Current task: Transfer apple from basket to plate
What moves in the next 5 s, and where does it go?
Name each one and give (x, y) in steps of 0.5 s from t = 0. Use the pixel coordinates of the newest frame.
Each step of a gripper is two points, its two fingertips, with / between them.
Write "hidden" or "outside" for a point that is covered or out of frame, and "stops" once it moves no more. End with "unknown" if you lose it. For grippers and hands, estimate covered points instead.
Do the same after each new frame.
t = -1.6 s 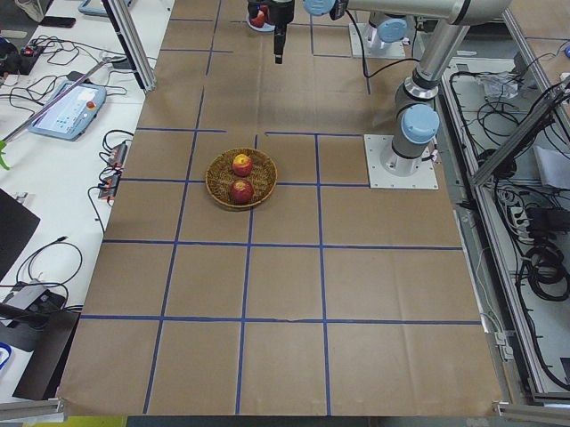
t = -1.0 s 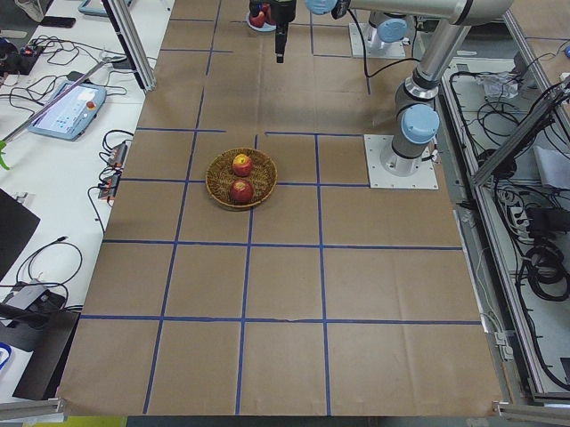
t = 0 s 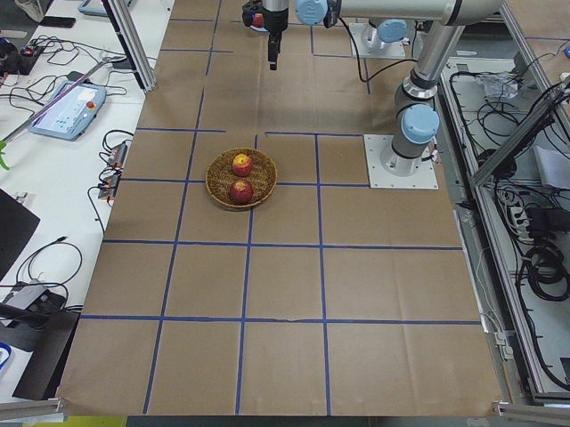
red-yellow apple: (242, 165) (242, 165) (242, 165) (242, 165) (242, 165) (242, 164) (243, 158) (247, 135) (252, 104) (257, 78) (257, 80)
robot's left gripper: (274, 70)/(278, 54) (248, 102)/(256, 86) (231, 146)/(242, 130) (229, 165)/(241, 147) (233, 171)/(244, 153) (236, 177)/(247, 159) (238, 174)/(245, 163) (243, 139)/(247, 129) (252, 97)/(253, 89) (256, 87)/(256, 80) (257, 90)/(257, 83)

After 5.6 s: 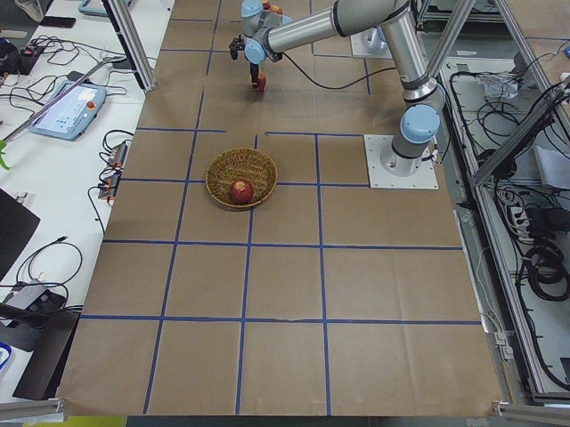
red-yellow apple: (257, 81) (257, 81) (257, 81) (257, 81) (257, 81) (257, 81) (257, 81) (256, 79) (253, 77) (251, 51) (249, 33)
robot's left gripper: (255, 86)/(255, 74) (258, 64)/(260, 51) (274, 55)/(280, 40) (287, 58)/(293, 41) (288, 58)/(294, 41) stops
robot's right gripper: outside outside outside outside (262, 28)/(265, 16) (257, 65)/(259, 52) (256, 83)/(258, 70) (260, 92)/(262, 79) (256, 86)/(257, 78) (250, 56)/(251, 48) (255, 5)/outside

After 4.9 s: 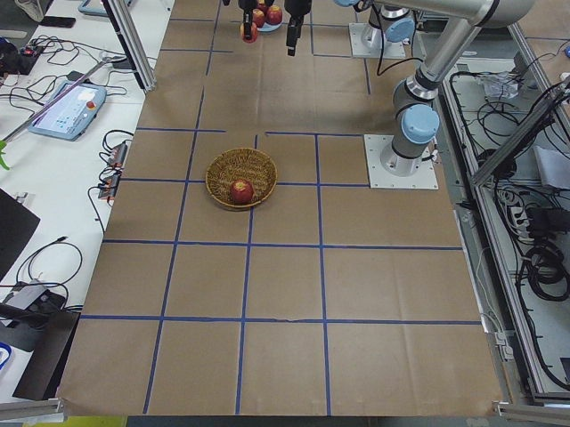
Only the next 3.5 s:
robot's right gripper: (253, 17)/(254, 10) outside outside (264, 3)/outside (268, 7)/(266, 2) (266, 1)/outside outside outside

